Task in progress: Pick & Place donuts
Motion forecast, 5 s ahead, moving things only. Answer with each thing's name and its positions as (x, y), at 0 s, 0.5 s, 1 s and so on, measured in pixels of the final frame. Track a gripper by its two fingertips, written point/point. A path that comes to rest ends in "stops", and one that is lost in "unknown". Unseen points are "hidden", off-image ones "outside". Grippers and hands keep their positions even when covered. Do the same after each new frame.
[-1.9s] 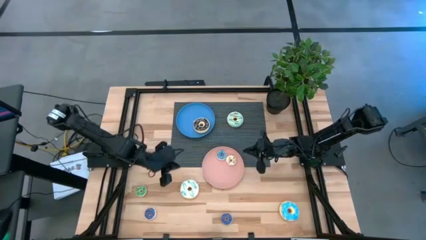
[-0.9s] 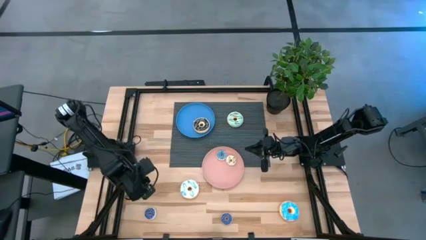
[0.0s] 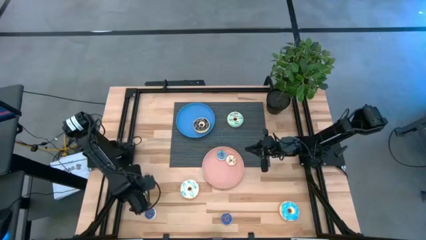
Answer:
robot's left gripper: (138, 182)/(140, 195) (141, 184)/(142, 197) (141, 186)/(143, 197) (141, 187)/(142, 196) (159, 173)/(163, 180) (204, 153)/(206, 160) (216, 152)/(217, 161) (211, 159)/(213, 168) (212, 160)/(213, 168) (212, 160)/(213, 168) (213, 156)/(215, 164)

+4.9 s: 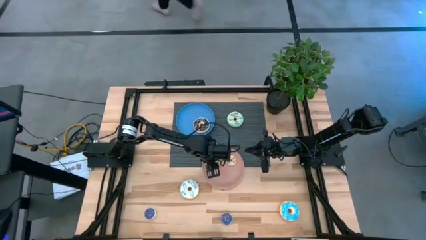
robot's left gripper: (212, 156)/(214, 164) (214, 154)/(216, 165) (215, 148)/(217, 160) (196, 143)/(198, 150) (184, 150)/(184, 150) (181, 153)/(181, 153) stops
robot's right gripper: (245, 150)/(245, 150) (245, 150)/(245, 150) (245, 150)/(245, 150) (246, 152)/(246, 152) (246, 152)/(246, 152) (235, 138)/(236, 135) (219, 128)/(225, 121) (222, 126)/(228, 122) (225, 123)/(231, 118) (225, 123)/(231, 117) (226, 128)/(232, 122)

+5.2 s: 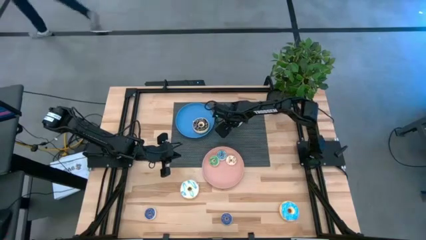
mint striped donut: (235, 119) (235, 119) hidden (202, 109) (198, 111) (198, 113) (198, 112) (198, 111) (198, 112) stops
robot's right gripper: (226, 127)/(232, 121) (228, 125)/(231, 122) (224, 120)/(227, 117) (199, 113)/(202, 110) (196, 118)/(199, 115) stops

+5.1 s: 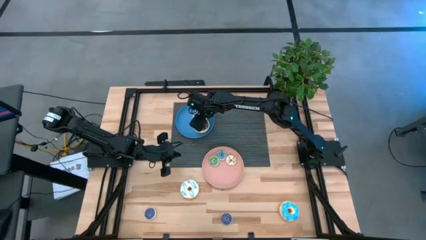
robot's left gripper: (181, 155)/(181, 155) (181, 158)/(181, 158) (181, 158)/(181, 158) (185, 156)/(185, 156) (183, 160)/(183, 160) (181, 178)/(181, 178) (180, 189)/(180, 189) (176, 187)/(181, 195) (174, 187)/(179, 196) (161, 201)/(167, 209) (148, 205)/(156, 211)
robot's right gripper: (199, 118)/(203, 112) (205, 118)/(209, 112) (224, 150)/(225, 145) (248, 160)/(249, 156) stops

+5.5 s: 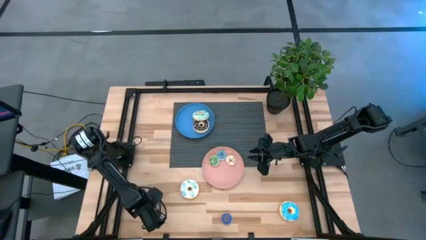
robot's left gripper: (144, 211)/(152, 218) (145, 210)/(151, 216) (158, 200)/(162, 206) (197, 170)/(199, 176) (220, 168)/(221, 175) (221, 171)/(221, 178) (221, 168)/(223, 178) (215, 148)/(216, 158) (189, 139)/(190, 146) (178, 147)/(181, 153) (190, 168)/(190, 175)

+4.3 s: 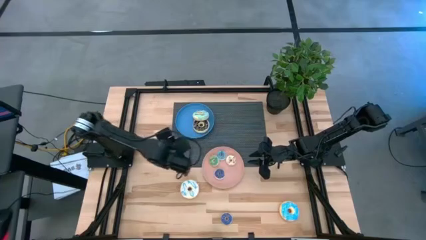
robot's left gripper: (178, 142)/(181, 148) (186, 161)/(188, 168) (190, 177)/(190, 184) (191, 177)/(191, 185) (190, 182)/(190, 189) (191, 181)/(191, 188) (189, 180)/(189, 188) (190, 176)/(190, 188) (191, 178)/(192, 190) (191, 176)/(191, 188) (190, 178)/(190, 187)

